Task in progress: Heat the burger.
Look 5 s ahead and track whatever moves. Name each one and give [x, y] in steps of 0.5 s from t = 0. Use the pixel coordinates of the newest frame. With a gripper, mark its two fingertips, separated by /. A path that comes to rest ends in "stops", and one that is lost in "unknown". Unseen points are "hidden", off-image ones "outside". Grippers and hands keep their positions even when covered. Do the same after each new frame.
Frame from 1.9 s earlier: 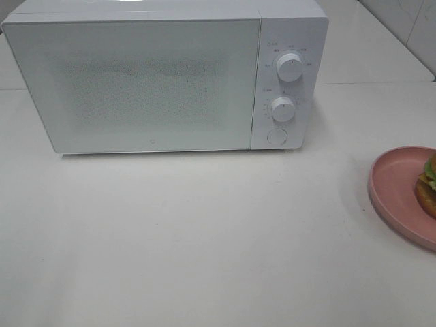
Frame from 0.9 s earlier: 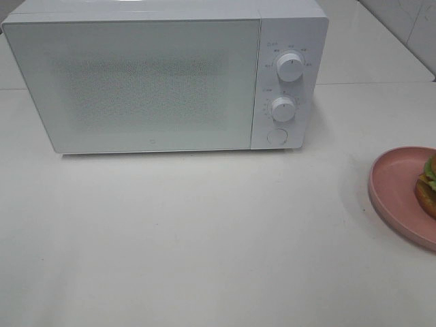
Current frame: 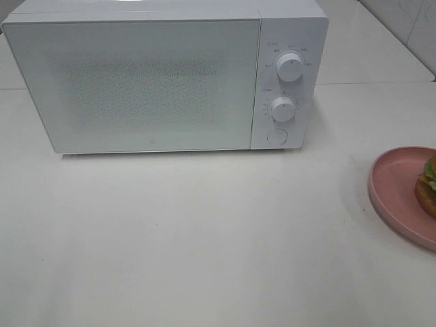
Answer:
black robot gripper: outside [414, 69]/[417, 57] [392, 72]/[395, 60] [369, 79]/[372, 68] [330, 98]/[331, 87] [275, 123]/[277, 113] [281, 142]/[283, 134] [284, 151]/[287, 144] [291, 153]/[294, 147] [299, 153]/[301, 148] [302, 158]/[303, 153]

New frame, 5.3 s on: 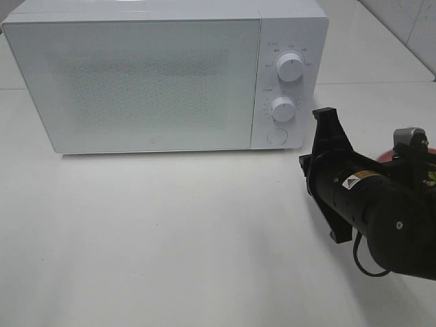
white microwave door: [141, 87] [141, 87] [141, 87] [141, 87] [141, 87] [141, 87] [141, 87] [138, 97] [127, 115] [96, 141] [87, 146]
black robot gripper: [302, 163]/[302, 158] [296, 155]/[296, 151] [289, 151]/[289, 146] [281, 146]/[281, 142] [274, 143]/[274, 139] [274, 141]/[274, 136] [274, 138]/[274, 134] stops

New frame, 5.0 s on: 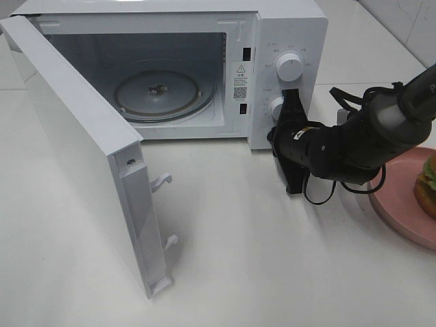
black robot gripper: [271, 138]/[271, 134] [278, 139]/[278, 134] [284, 140]/[286, 135] [290, 142]/[293, 136] [343, 149]/[353, 143] [396, 156]/[412, 149] [403, 162]/[435, 155] [384, 183]/[433, 173] [371, 209]/[426, 197] [363, 224]/[414, 213] [369, 226]/[406, 217]

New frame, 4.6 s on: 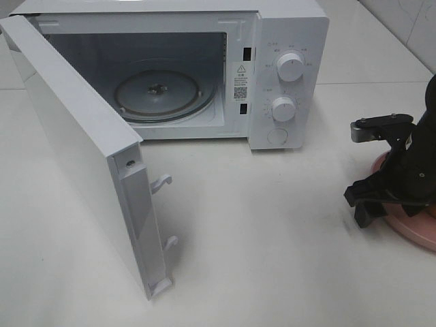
pink plate: [435, 198] [435, 198] [435, 198] [435, 198] [435, 194] [435, 191] [435, 192] [435, 191] [435, 183] hidden [435, 181]
black robot gripper: [362, 227]/[411, 216] [371, 225]/[405, 217] [384, 218]/[394, 211] [390, 219]/[398, 212] [413, 213]/[420, 205] [416, 213]/[423, 206] [414, 222]/[421, 213] [414, 228]/[422, 218] [425, 222]/[430, 212] [433, 219]/[435, 209] [434, 222]/[435, 212]

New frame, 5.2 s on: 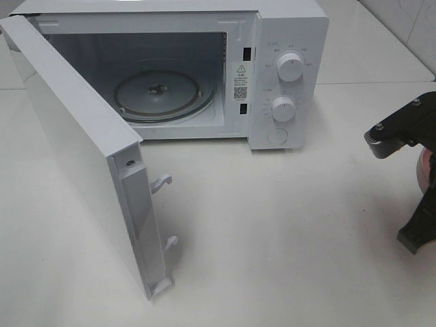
pink plate: [435, 181] [435, 183] [435, 180] [410, 175] [372, 166] [331, 158] [299, 159] [274, 158] [251, 160] [228, 164] [235, 163]
burger: hidden hidden [435, 146] [428, 140] [386, 129] [336, 123] [298, 123] [268, 122] [244, 123] [221, 125] [232, 126]
black robot gripper: [435, 225]/[435, 215] [435, 230]/[435, 220] [435, 227]/[435, 217] [427, 220]/[429, 209] [402, 207]/[403, 197] [374, 197]/[376, 187] [351, 193]/[353, 183] [333, 192]/[335, 182] [315, 194]/[317, 184] [294, 198]/[296, 187] [301, 192]/[303, 182]

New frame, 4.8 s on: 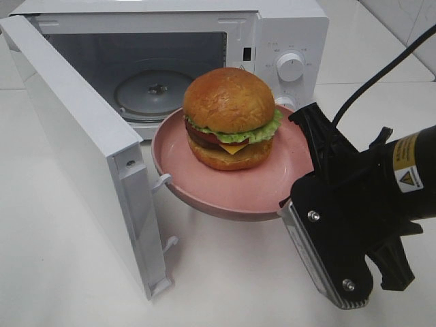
pink plate: [234, 158] [238, 171] [211, 148] [191, 140] [181, 134] [173, 128] [165, 123] [159, 120] [156, 113] [160, 101] [164, 95]
burger: [231, 119] [234, 136] [211, 114] [191, 108] [180, 104] [173, 102] [166, 100] [160, 96] [159, 88] [165, 76] [169, 70]
black robot gripper: [301, 189]/[303, 178] [300, 198]/[302, 188] [264, 172]/[266, 163] [236, 161]/[238, 153] [221, 154]/[223, 146] [210, 148]/[212, 140] [200, 142]/[201, 134] [190, 137]/[192, 130] [184, 130]/[186, 123] [181, 118]/[182, 111] [179, 113]/[181, 106]

